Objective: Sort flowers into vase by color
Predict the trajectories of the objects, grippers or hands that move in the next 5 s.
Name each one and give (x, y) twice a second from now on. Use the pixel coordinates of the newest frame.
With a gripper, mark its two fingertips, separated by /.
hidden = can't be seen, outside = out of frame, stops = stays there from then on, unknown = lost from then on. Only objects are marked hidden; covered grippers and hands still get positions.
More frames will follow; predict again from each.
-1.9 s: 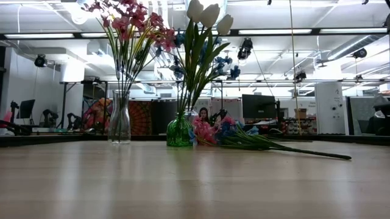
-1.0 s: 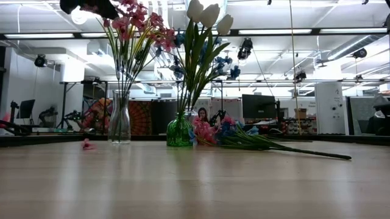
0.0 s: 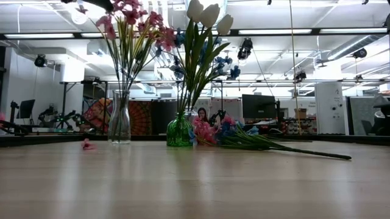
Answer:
blue flower bunch: (259, 141) (259, 141) (259, 141) (259, 141) (259, 141) (259, 141) (259, 141) (259, 141) (257, 141) (251, 140) (251, 132)
robot's left gripper: (112, 11)/(112, 11) outside outside outside outside outside outside (17, 36)/(17, 36) (41, 25)/(41, 25) (66, 33)/(66, 33) (65, 39)/(65, 39)
robot's right gripper: outside outside outside (265, 30)/(273, 38) (267, 82)/(272, 83) (262, 118)/(268, 115) (254, 132)/(262, 126) (252, 144)/(260, 137) (254, 144)/(259, 140) (256, 142)/(258, 141) (262, 130)/(262, 130)

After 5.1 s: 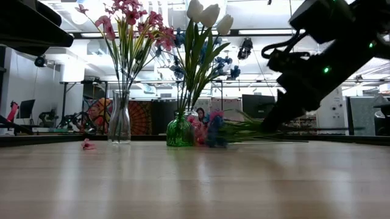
blue flower bunch: (251, 130) (262, 95) (266, 67) (256, 37) (258, 18) (266, 8) (271, 2) (270, 2) stops
pink flower bunch: (228, 132) (234, 132) (241, 132) (234, 132) (231, 128) (236, 116) (238, 109) (237, 111) stops
robot's left gripper: (66, 40)/(66, 40) (85, 38)/(85, 38) outside (104, 3)/(104, 3) (107, 5)/(107, 5) (109, 6)/(109, 6) (142, 10)/(141, 7) (203, 20)/(216, 9) (219, 46)/(238, 41) (228, 49)/(243, 45) (234, 45)/(243, 42)
robot's right gripper: (264, 124)/(265, 124) (282, 83)/(282, 84) (305, 55)/(304, 57) (296, 26)/(295, 29) outside outside outside outside outside outside outside

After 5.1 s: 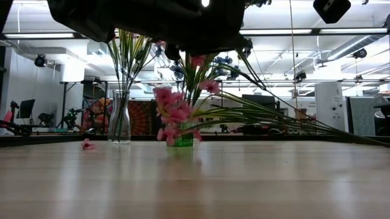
blue flower bunch: (268, 0) (268, 0) (274, 0) (276, 0) hidden hidden hidden hidden hidden hidden hidden
pink flower bunch: (235, 111) (233, 117) (232, 124) (232, 125) (234, 131) (236, 135) stops
robot's left gripper: (235, 45)/(242, 43) (237, 50)/(237, 50) (235, 56)/(235, 56) (235, 58)/(235, 58) (232, 58)/(237, 57) (219, 52)/(234, 50) (204, 26)/(223, 22) outside outside outside outside

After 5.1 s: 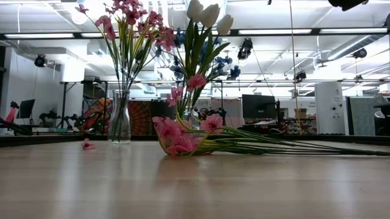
blue flower bunch: hidden hidden hidden (216, 0) (172, 0) (175, 0) (177, 0) (179, 0) (197, 0) (214, 3) (231, 6)

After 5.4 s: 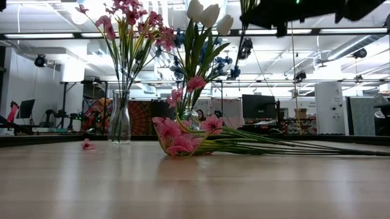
blue flower bunch: (246, 9) (240, 23) (239, 31) (236, 35) (227, 36) (219, 40) (213, 44) (211, 43) (207, 44) stops
robot's right gripper: (239, 17)/(240, 18) (227, 30)/(228, 31) (229, 37)/(229, 38) (223, 58)/(223, 58) (214, 48)/(215, 48) (207, 50)/(207, 50) (204, 53)/(204, 53) (202, 52)/(203, 52) (198, 53)/(199, 53) (199, 56)/(199, 56) (199, 57)/(199, 57)

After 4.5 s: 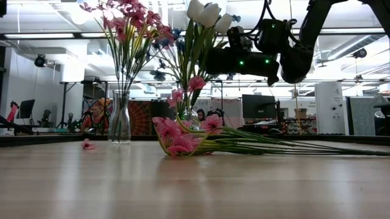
blue flower bunch: (205, 46) (205, 46) (204, 46) (202, 48) (202, 51) (202, 52) (196, 57) (195, 60) (195, 63) (194, 66) (194, 66)
robot's right gripper: (199, 56)/(199, 56) (199, 57)/(199, 57) (198, 55)/(199, 55) (196, 57)/(197, 58) (195, 60)/(196, 60) (194, 63)/(197, 63) (192, 71)/(198, 71) (195, 72)/(201, 73) (198, 73)/(204, 73) (206, 72)/(212, 72) (208, 74)/(215, 76)

